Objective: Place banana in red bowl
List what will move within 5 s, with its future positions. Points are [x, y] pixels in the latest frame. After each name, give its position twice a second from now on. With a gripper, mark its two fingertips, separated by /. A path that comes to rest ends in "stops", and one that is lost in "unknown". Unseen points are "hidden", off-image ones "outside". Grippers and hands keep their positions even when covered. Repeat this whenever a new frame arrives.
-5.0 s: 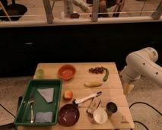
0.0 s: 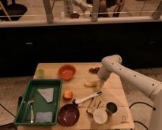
robot's right gripper: [98, 90]/[97, 76] [98, 91]/[97, 77] [97, 91]/[97, 78] [98, 91]/[97, 78] [98, 92]/[97, 78] [98, 91]/[97, 79] [97, 87]/[97, 83] [96, 81]/[96, 80] [94, 82]/[94, 77] [95, 86]/[94, 73] [95, 86]/[94, 73]

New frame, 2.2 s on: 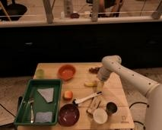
robot's right gripper: [98, 92]/[97, 79] [98, 90]/[97, 81] [97, 84]/[97, 83] [95, 81]/[95, 80] [95, 84]/[94, 76] [95, 86]/[94, 73] [95, 87]/[94, 74] [95, 89]/[95, 76] [96, 89]/[95, 76] stops

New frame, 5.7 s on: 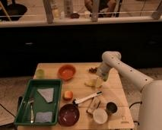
robot's right gripper: [96, 88]/[96, 76] [97, 88]/[96, 76] [97, 88]/[97, 76] [97, 87]/[97, 79] [96, 81]/[96, 79] [95, 83]/[95, 77] [96, 86]/[96, 74] [96, 85]/[96, 73] [96, 87]/[96, 75] [96, 87]/[96, 80] [96, 84]/[96, 83]

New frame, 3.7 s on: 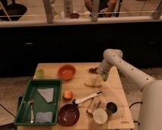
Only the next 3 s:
yellow banana: [93, 84] [93, 84] [93, 84] [93, 83] [93, 82] [93, 81] [91, 77]
robot's right gripper: [97, 86]/[97, 74] [96, 88]/[96, 77] [96, 86]/[96, 81] [97, 84]/[97, 83] [96, 83]/[97, 83] [96, 81]/[96, 81] [95, 78]/[95, 77]

